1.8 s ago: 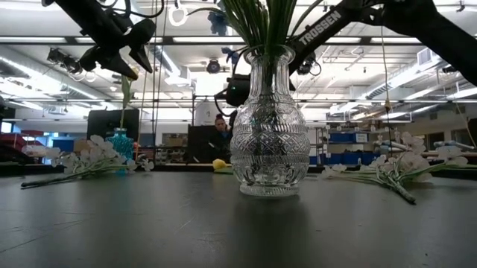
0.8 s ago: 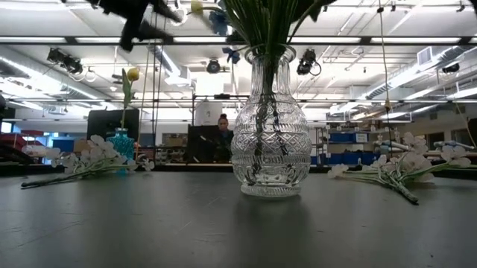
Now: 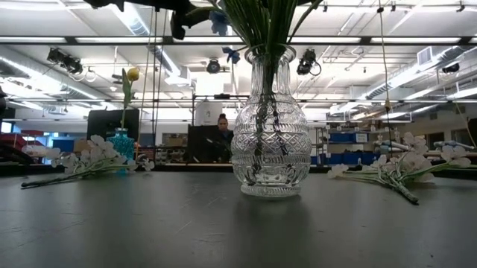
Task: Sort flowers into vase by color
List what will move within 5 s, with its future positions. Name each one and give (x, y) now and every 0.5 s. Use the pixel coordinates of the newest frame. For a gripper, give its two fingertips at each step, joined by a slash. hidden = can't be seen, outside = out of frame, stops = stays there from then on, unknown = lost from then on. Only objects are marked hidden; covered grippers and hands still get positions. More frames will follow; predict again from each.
yellow tulip with long stem: hidden hidden (136, 16) (133, 31) (127, 55) (124, 71) (116, 88) (115, 90) (114, 92) (113, 94) (107, 92)
robot's left gripper: (218, 14)/outside (219, 8)/(219, 7) (169, 35)/(169, 35) (123, 44)/(124, 44) (131, 51)/(132, 51) (128, 63)/(128, 63) (113, 77)/(119, 77) (105, 78)/(122, 78) (114, 53)/(130, 51) (110, 64)/(126, 63) (95, 69)/(114, 67)
robot's right gripper: (223, 13)/(223, 13) (225, 16)/(225, 17) (237, 40)/(243, 52) (238, 40)/(244, 54) stops

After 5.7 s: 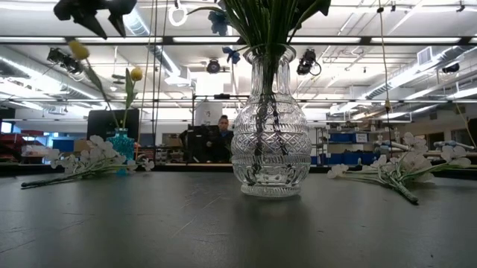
white blossom sprig: (91, 162) (91, 162) (91, 162) (91, 162) (91, 162) (90, 162) (89, 163) (128, 147) (164, 80) (166, 49) (142, 49)
robot's left gripper: (107, 39)/(125, 37) (122, 12)/(134, 5) (159, 22)/(165, 10) (146, 94)/(161, 85) (98, 141)/(123, 133) (83, 164)/(112, 161) (94, 170)/(105, 169) (135, 147)/(136, 147) (181, 70)/(181, 69) (168, 40)/(168, 40) (134, 41)/(135, 41)
robot's right gripper: (239, 40)/(244, 54) (241, 44)/(247, 57) (236, 35)/(241, 47) (241, 36)/(245, 49) (243, 40)/(248, 53) (245, 43)/(250, 56) (247, 48)/(253, 60) (248, 51)/(254, 62) (248, 55)/(254, 66) (250, 58)/(257, 69) (251, 59)/(258, 70)

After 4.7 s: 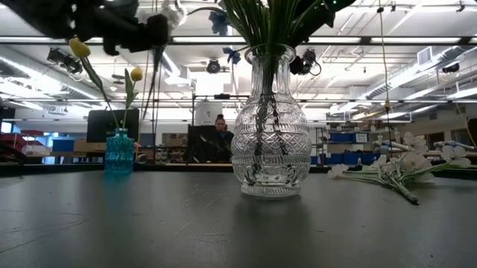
yellow tulip with long stem: (99, 89) (97, 91) (98, 90) (98, 89) (98, 89) (98, 89) (98, 89) (99, 89) (100, 89) (102, 83) (99, 67)
white blossom sprig: (159, 49) (131, 49) (140, 24) (148, 8) (132, 42) (122, 53) (122, 55) (123, 65) (121, 85) stops
robot's left gripper: (159, 45)/(159, 45) (133, 42)/(134, 41) (147, 22)/(147, 22) outside (133, 46)/(133, 46) (123, 47)/(123, 47) (123, 42)/(123, 42) (127, 58)/(128, 58) (115, 64)/(127, 62) (121, 55)/(139, 56) (112, 45)/(129, 45)
robot's right gripper: (251, 58)/(257, 70) (250, 58)/(257, 69) (247, 54)/(254, 66) (248, 55)/(254, 66) (246, 53)/(253, 65) (244, 50)/(250, 62) (244, 49)/(250, 61) (245, 50)/(251, 62) (246, 53)/(253, 64) (260, 69)/(268, 80) (269, 74)/(277, 85)

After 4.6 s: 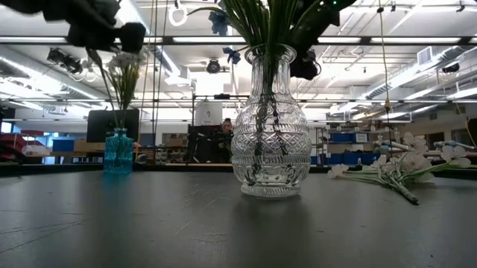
yellow tulip with long stem: (103, 82) (98, 63) (103, 42) (119, 29) (149, 21) (174, 14) (183, 9) (190, 10) (190, 7) (204, 7) (214, 5)
robot's left gripper: (121, 51)/(139, 52) (116, 43)/(132, 43) (134, 51)/(150, 50) (157, 12)/outside outside outside outside outside outside outside (216, 6)/outside
robot's right gripper: (264, 71)/(272, 82) (269, 74)/(277, 85) (273, 74)/(281, 85) (256, 49)/(260, 65) outside/(203, 1) outside outside outside/(189, 5) outside (214, 7)/(214, 9) outside

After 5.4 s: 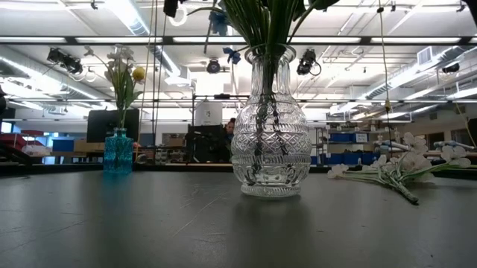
yellow tulip with long stem: (215, 2) (201, 7) (182, 17) (155, 34) (128, 50) (124, 60) (122, 73) (130, 93) (133, 100) stops
robot's left gripper: outside outside (176, 33)/(177, 33) (137, 59)/(137, 59) (130, 61)/(130, 61) (131, 58)/(131, 58) (126, 79)/(128, 78) (125, 82)/(138, 79) (131, 66)/(147, 61) (143, 50)/(155, 40) (170, 58)/(180, 51)
robot's right gripper: outside outside outside outside outside outside/(257, 5) outside/(257, 7) outside/(257, 8) (283, 50)/(291, 63) (334, 94)/(347, 99) (375, 119)/(397, 124)

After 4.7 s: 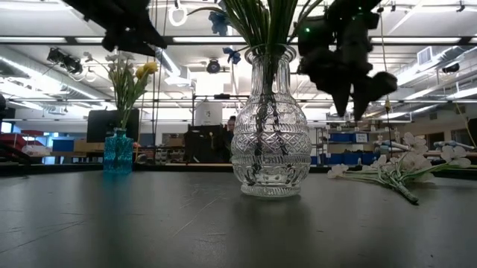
white blossom sprig: (399, 168) (399, 168) (394, 167) (382, 165) (369, 162) (327, 118) (265, 46) (217, 6) (214, 5) (218, 5) (219, 5)
robot's left gripper: (156, 55)/(167, 47) (173, 59)/(183, 46) (174, 59)/(182, 42) (164, 74)/(172, 57) (162, 75)/(172, 58) (167, 70)/(177, 51) (187, 38)/(191, 11) (201, 37)/(206, 10) (205, 24)/(207, 2) (208, 31)/(212, 8) (217, 27)/(220, 12)
robot's right gripper: (342, 112)/(357, 117) (392, 123)/(424, 127) (361, 165)/(418, 178) (372, 179)/(415, 185) (391, 183)/(398, 184) (324, 122)/(326, 124) (259, 34)/(260, 36) outside outside/(212, 0) outside (219, 0)/(220, 2)

